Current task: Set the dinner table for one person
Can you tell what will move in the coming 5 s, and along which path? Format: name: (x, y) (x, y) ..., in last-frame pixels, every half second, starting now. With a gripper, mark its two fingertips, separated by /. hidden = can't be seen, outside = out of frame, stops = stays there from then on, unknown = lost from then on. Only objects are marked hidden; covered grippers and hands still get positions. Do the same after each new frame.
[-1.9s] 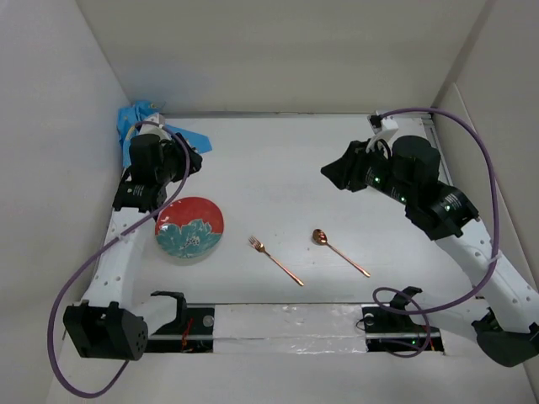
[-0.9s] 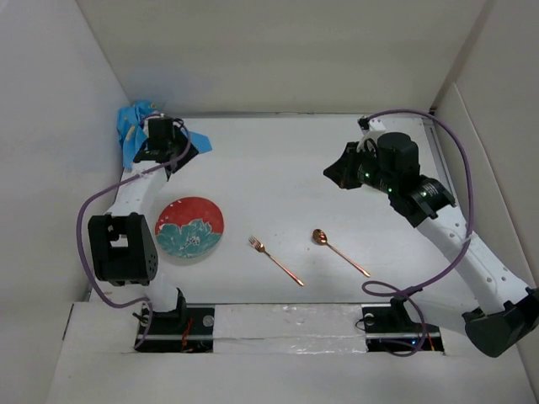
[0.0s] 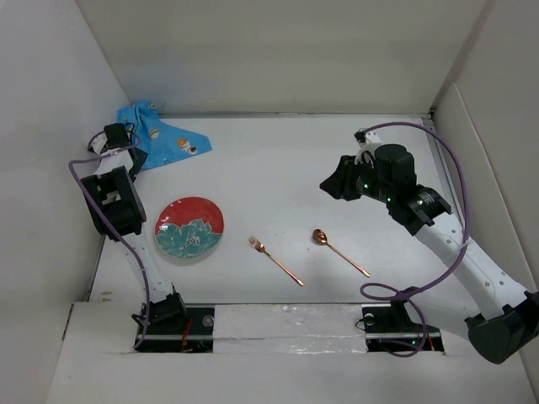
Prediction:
blue patterned placemat: (158, 138) (163, 136) (207, 145) (261, 162) (261, 162) (257, 160) (252, 143) (269, 166) (280, 183) stops
robot's left gripper: (134, 177)/(142, 164) (154, 162)/(155, 160) (265, 153)/(272, 149) (225, 153)/(240, 143) (209, 177)/(223, 164) (223, 166)/(224, 165) (189, 68)/(191, 67) (195, 131)/(204, 125) (223, 169)/(229, 168) (195, 155)/(201, 151) (192, 151)/(198, 147)
robot's right gripper: (320, 184)/(326, 183) (311, 185)/(315, 184) (318, 172)/(325, 172) (317, 172)/(319, 172) (301, 173)/(315, 178) (297, 157)/(297, 157) (312, 88)/(312, 88) (312, 133)/(322, 139) (300, 180)/(300, 180) (244, 215)/(256, 209) (241, 223)/(251, 217)

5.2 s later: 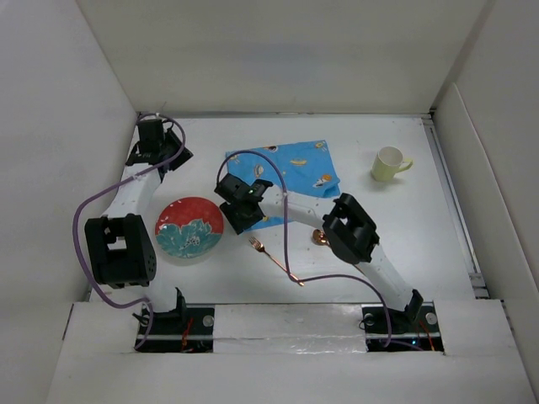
blue patterned placemat: (280, 183) (282, 181) (286, 176) (289, 173) (287, 154) (269, 97) (267, 145) (274, 158) (281, 168) (279, 175) (279, 175)
robot's left gripper: (186, 158)/(192, 154) (186, 162)/(192, 158) (216, 181)/(222, 179) (228, 189)/(238, 187) (236, 171)/(238, 170) (178, 59)/(181, 57) (201, 178)/(203, 177) (212, 188)/(215, 187) (207, 196)/(219, 192) (202, 173)/(205, 172) (195, 154)/(200, 152)
robot's right gripper: (241, 229)/(250, 223) (253, 218)/(253, 218) (283, 161)/(283, 161) (287, 150)/(287, 150) (297, 124)/(297, 124) (356, 45)/(356, 45) (339, 163)/(339, 163) (355, 181)/(355, 181) (359, 199)/(362, 200) (341, 182)/(341, 182) (230, 221)/(242, 219)

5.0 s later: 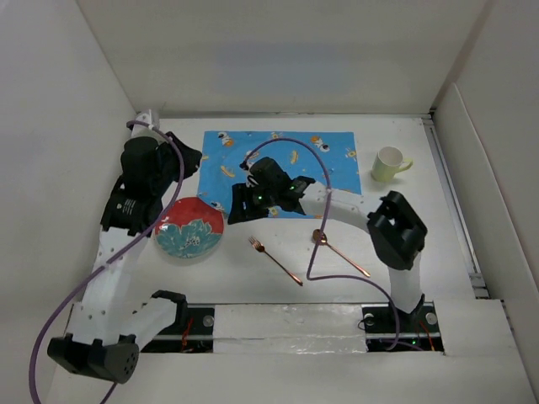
red and teal plate: (190, 227) (187, 229) (185, 235) (229, 192) (272, 156) (276, 169) stops
pale green mug: (389, 164) (389, 164) (389, 164) (389, 164) (389, 164) (389, 164) (389, 164) (389, 164) (388, 164) (373, 153) (352, 135)
robot's left gripper: (195, 154)/(200, 152) (202, 184)/(207, 182) (186, 176)/(198, 171) (189, 156)/(198, 152) (215, 156)/(219, 155) (220, 163)/(225, 162) (220, 174)/(225, 173) (224, 180)/(230, 179) stops
robot's right gripper: (230, 221)/(242, 219) (214, 231)/(224, 232) (210, 241)/(210, 241) (252, 167)/(252, 167) (294, 164)/(294, 164) (296, 176)/(299, 179) (317, 173)/(317, 173) (400, 135)/(409, 140) (399, 161)/(406, 165) (394, 167)/(394, 167) (361, 132)/(361, 132)

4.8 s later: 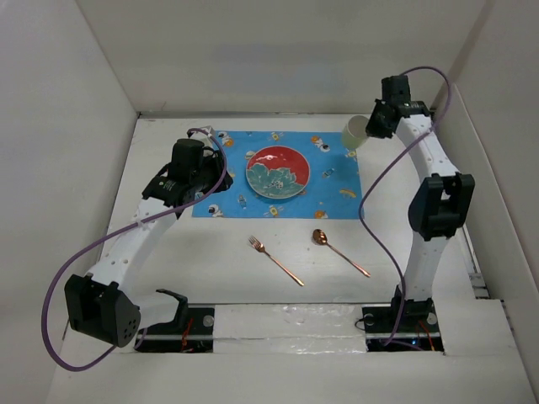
pale green mug: (356, 132) (345, 141) stops
copper fork: (275, 260) (275, 260) (275, 260) (275, 260) (274, 261) (259, 254) (243, 202) (235, 180) stops
robot's left gripper: (225, 181)/(232, 180) (222, 180)/(231, 179) (222, 180)/(230, 179) (225, 161)/(229, 161) (210, 149)/(219, 147) (197, 144)/(206, 141) (201, 162)/(210, 160) (212, 166)/(221, 164) (216, 170)/(224, 169) (230, 170)/(233, 169) (231, 164)/(235, 164)
robot's right gripper: (372, 134)/(372, 134) (357, 140)/(357, 140) (352, 129)/(357, 131) (288, 217)/(298, 214) (272, 263)/(281, 257) (257, 247)/(257, 247) (235, 166)/(235, 166) (237, 178)/(237, 178) (242, 169)/(242, 169) (332, 243)/(345, 245) (331, 259)/(348, 259)

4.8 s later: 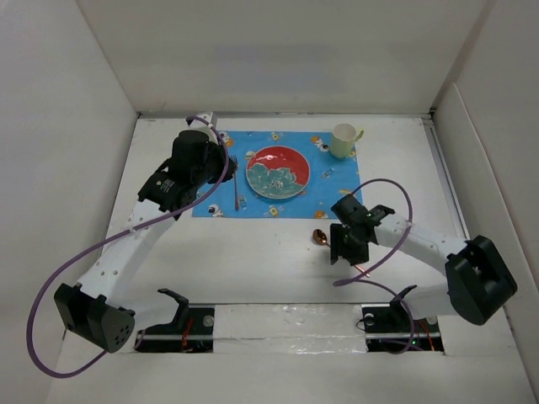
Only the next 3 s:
copper spoon: (339, 252) (339, 252) (333, 253) (330, 228) (324, 192) (322, 177) (322, 176)
robot's right gripper: (333, 262)/(350, 264) (330, 252)/(345, 251) (329, 251)/(329, 251) (325, 248)/(325, 248) (328, 181)/(328, 181) (322, 167)/(322, 167) (316, 166)/(327, 166)

